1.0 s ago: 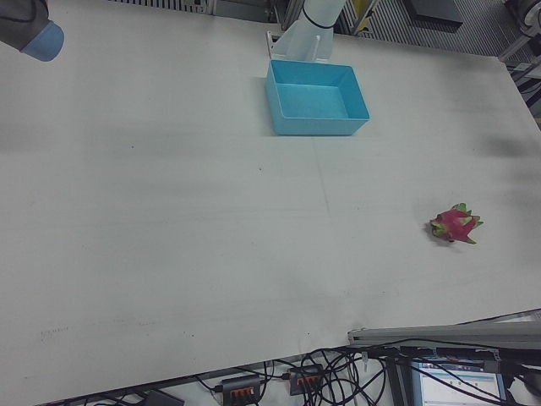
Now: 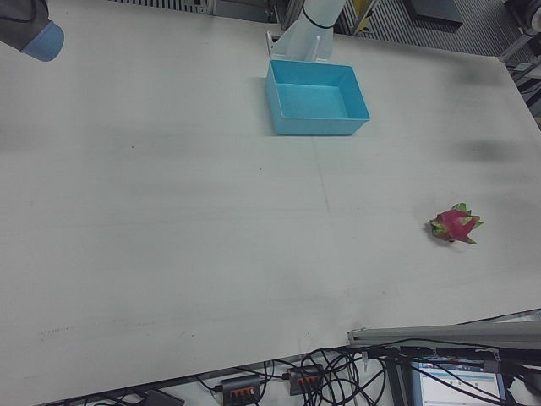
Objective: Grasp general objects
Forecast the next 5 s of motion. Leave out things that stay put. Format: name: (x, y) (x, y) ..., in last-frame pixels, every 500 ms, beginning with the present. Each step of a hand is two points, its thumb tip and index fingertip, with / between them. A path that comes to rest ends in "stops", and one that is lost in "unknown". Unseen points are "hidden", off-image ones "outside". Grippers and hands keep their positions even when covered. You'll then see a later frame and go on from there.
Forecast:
white robot hand: outside (528, 147)/(539, 206) (503, 155)/(524, 217) (477, 164)/(509, 229) (465, 174)/(498, 242) (449, 180)/(475, 247) (441, 184)/(463, 250) (440, 190)/(462, 255) (439, 192)/(462, 258) (439, 194)/(460, 257) (439, 197)/(456, 251)

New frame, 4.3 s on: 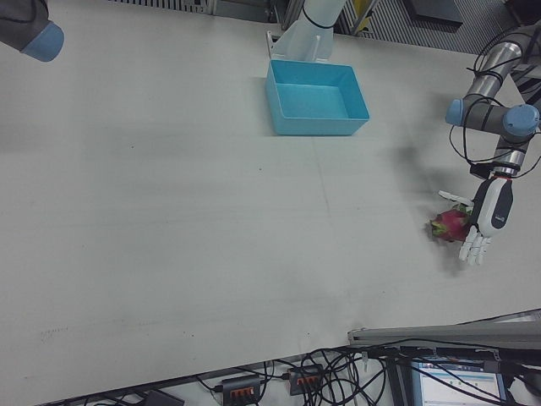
pink dragon fruit: (455, 224) (455, 224) (455, 224) (454, 224) (455, 221) (461, 216) (468, 209) (472, 182) (436, 139) (400, 97) (375, 83)
white robot hand: (439, 193)/(462, 260) (439, 196)/(457, 253) (439, 199)/(453, 247) (438, 202)/(449, 241) (438, 206)/(448, 236) (444, 205)/(454, 232) (451, 200)/(460, 224) (456, 167)/(460, 198) (428, 120)/(421, 152) (400, 73)/(381, 106) (375, 59)/(356, 90)

